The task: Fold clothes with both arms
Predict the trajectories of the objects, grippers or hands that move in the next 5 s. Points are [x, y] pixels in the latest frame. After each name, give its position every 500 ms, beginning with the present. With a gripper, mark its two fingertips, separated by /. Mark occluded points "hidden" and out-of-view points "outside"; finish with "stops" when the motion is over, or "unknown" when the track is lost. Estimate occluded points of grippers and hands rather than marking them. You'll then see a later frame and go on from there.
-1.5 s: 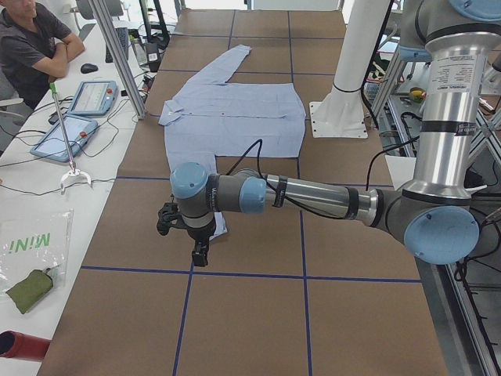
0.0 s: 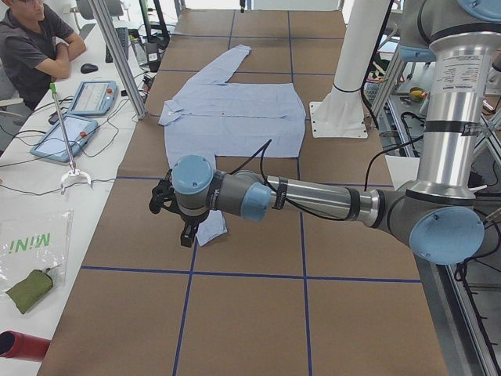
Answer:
robot's left gripper: [191, 240]/[200, 213] [191, 245]/[201, 218] [190, 246]/[202, 220] stops
robot's right gripper: [243, 14]/[244, 9] [243, 30]/[244, 24] [248, 44]/[249, 38] [251, 48]/[252, 42] [251, 49]/[251, 44] [251, 50]/[251, 46] [251, 51]/[251, 48] [250, 49]/[250, 48] [247, 44]/[248, 44] [240, 39]/[240, 39] [227, 41]/[227, 41]

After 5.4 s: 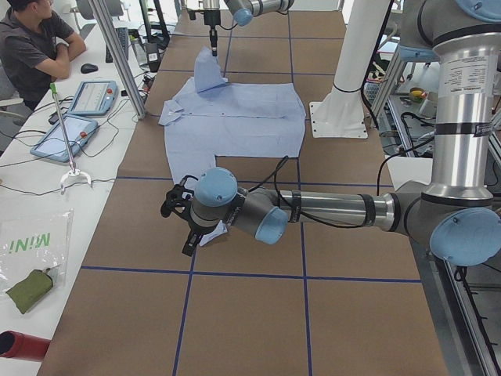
robot's left gripper: [190, 248]/[204, 223] [190, 249]/[204, 223] [190, 249]/[204, 223] [191, 251]/[204, 225] [191, 252]/[204, 226] [190, 253]/[204, 227] [190, 251]/[202, 225] [192, 239]/[198, 215] [204, 235]/[204, 212] [211, 240]/[209, 220] [213, 242]/[211, 226]
robot's right gripper: [216, 57]/[216, 57] [205, 83]/[205, 83] [209, 99]/[208, 99] [211, 109]/[211, 109] [212, 113]/[212, 113] [210, 122]/[210, 121] [213, 125]/[211, 119] [220, 110]/[220, 99] [225, 80]/[225, 69] [228, 56]/[227, 46] [229, 55]/[227, 45]

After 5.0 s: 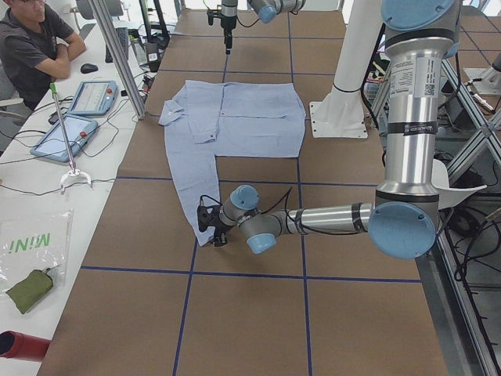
light blue shirt: [225, 132] [225, 132] [226, 132] [226, 130] [227, 128] [228, 125] [229, 123] [230, 120] [231, 118] stops
robot's left gripper: [213, 242]/[211, 226] [213, 237]/[212, 233] [212, 233]/[212, 233] [213, 211]/[213, 210] [205, 169]/[205, 169] [195, 133]/[195, 133] [188, 104]/[188, 104] [184, 74]/[184, 74] [188, 66]/[188, 66] [192, 65]/[192, 65] [197, 64]/[197, 64]
robot's right gripper: [229, 55]/[227, 45] [229, 55]/[227, 46] [229, 56]/[227, 46] [231, 53]/[229, 44] [234, 48]/[232, 38] [238, 39]/[236, 30] [239, 30]/[237, 21] stops

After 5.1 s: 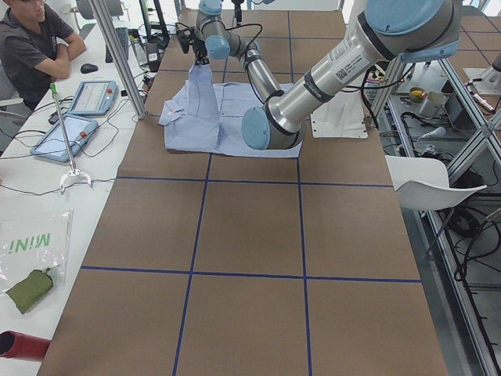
robot's left gripper: [198, 64]/[198, 64] [199, 68]/[199, 68] [200, 74]/[200, 74] [211, 77]/[211, 77] [217, 76]/[217, 75] [226, 62]/[225, 48] [232, 68]/[230, 50] [243, 78]/[241, 60] [249, 97]/[248, 79] [251, 115]/[250, 98] [251, 117]/[251, 100]
robot's right gripper: [239, 28]/[237, 19] [239, 28]/[237, 19] [238, 28]/[237, 19] [239, 28]/[237, 19] [238, 29]/[237, 20] [238, 29]/[237, 20] [239, 31]/[237, 23] [245, 44]/[244, 37] [260, 60]/[260, 53] [278, 77]/[278, 68] [286, 83]/[285, 74]

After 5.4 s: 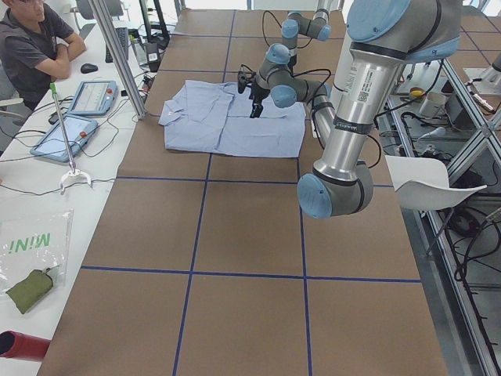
robot's left gripper: [251, 117]/[251, 100] [251, 118]/[250, 101] [251, 118]/[250, 101] [251, 118]/[250, 101] [250, 118]/[249, 101] [250, 121]/[249, 104] [258, 139]/[257, 123] [280, 151]/[278, 135] [296, 152]/[292, 138] [297, 157]/[292, 143] [296, 160]/[292, 147]
robot's right gripper: [291, 86]/[290, 78] [293, 87]/[292, 81] [294, 87]/[293, 82] [294, 87]/[293, 82] [294, 85]/[294, 84] [296, 84]/[296, 84] [287, 78]/[287, 78] [281, 74]/[281, 74] stops

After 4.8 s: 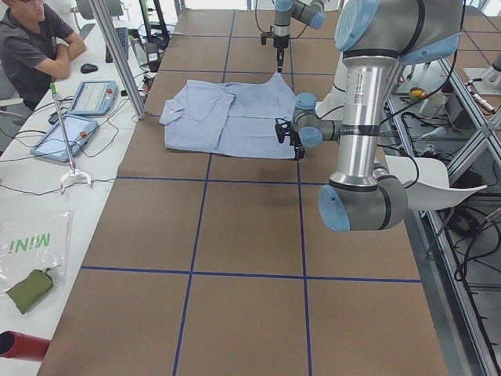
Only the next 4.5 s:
robot's left gripper: [296, 159]/[292, 146] [295, 161]/[292, 150] [294, 160]/[292, 152] [293, 160]/[290, 152] [292, 159]/[290, 153] [293, 159]/[291, 154] [292, 157]/[291, 156] [293, 148]/[293, 147] [294, 140]/[294, 140] [297, 135]/[297, 135]
robot's right gripper: [280, 72]/[280, 72] [279, 72]/[279, 72] [279, 72]/[279, 72] [278, 72]/[278, 72] [278, 71]/[278, 71] [278, 71]/[278, 71] [278, 71]/[278, 71] [278, 71]/[278, 71] [281, 67]/[281, 67] [285, 61]/[285, 61]

